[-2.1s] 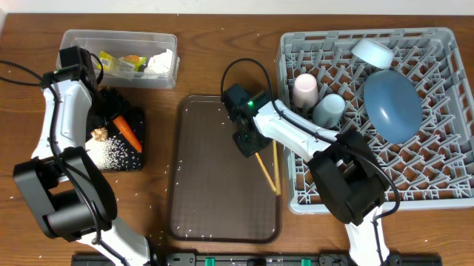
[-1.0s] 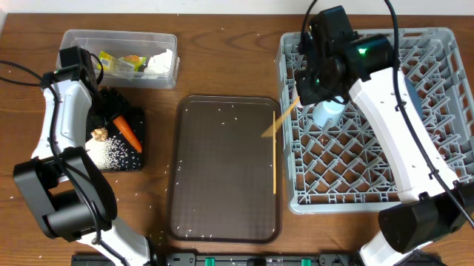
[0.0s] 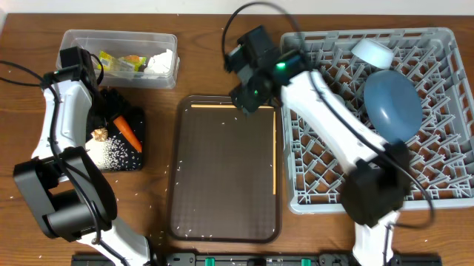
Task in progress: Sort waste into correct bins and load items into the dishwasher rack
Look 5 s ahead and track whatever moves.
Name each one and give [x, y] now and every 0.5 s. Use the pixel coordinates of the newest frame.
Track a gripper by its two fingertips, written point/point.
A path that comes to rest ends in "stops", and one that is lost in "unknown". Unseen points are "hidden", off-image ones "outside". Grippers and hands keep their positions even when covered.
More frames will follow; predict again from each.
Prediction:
wooden chopstick: [233, 106] [233, 107] [233, 107] [232, 119] [234, 120] [258, 115] [230, 151] [224, 180] [218, 202] [216, 218] [216, 216]
right gripper: [244, 106]/[250, 102] [241, 117]/[248, 106] [240, 120]/[247, 108] [244, 129]/[247, 124] [244, 129]/[247, 126] [272, 99]/[275, 96] [285, 108]/[289, 105] [238, 169]/[244, 158] [238, 195]/[240, 182] [225, 221]/[227, 208] [223, 222]/[223, 213]

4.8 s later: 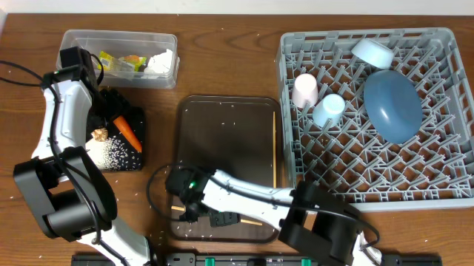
wooden chopstick: [216, 216] hidden [216, 216] [213, 169] [234, 122] [283, 86] [297, 104] [293, 117] stops
right gripper: [223, 222]/[224, 211] [222, 221]/[223, 216] [221, 218]/[222, 214] [221, 175]/[224, 171] [241, 128]/[244, 125] [283, 88]/[288, 87] [294, 99]/[301, 98] [287, 101]/[299, 99] [260, 112]/[273, 108] [256, 125]/[269, 121] [258, 139]/[273, 134]

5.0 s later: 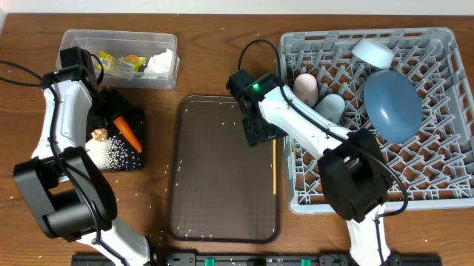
wooden chopstick: [274, 153] [276, 154] [261, 156] [261, 157] [259, 144] [284, 112] [298, 98] [297, 113] [296, 120] stops
right gripper: [258, 139]/[273, 134] [259, 143]/[273, 138] [257, 144]/[264, 142] [255, 147]/[258, 145] [250, 132]/[254, 130] [279, 97]/[283, 95] [295, 76]/[300, 76] [293, 81]/[303, 80] [286, 86]/[305, 82] [315, 97]/[327, 77] [373, 103]/[376, 68]

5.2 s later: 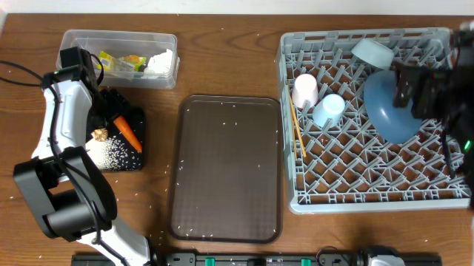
left gripper: [102, 122]/[122, 108] [102, 122]/[122, 108] [102, 122]/[122, 108] [102, 122]/[122, 108] [102, 122]/[122, 108] [102, 111]/[134, 101] [101, 93]/[154, 91] [105, 99]/[163, 99] [112, 120]/[163, 120] [119, 142]/[164, 140] [121, 151]/[164, 149]
right gripper: [397, 103]/[398, 65] [359, 132]/[412, 132] [344, 153]/[390, 149] stops

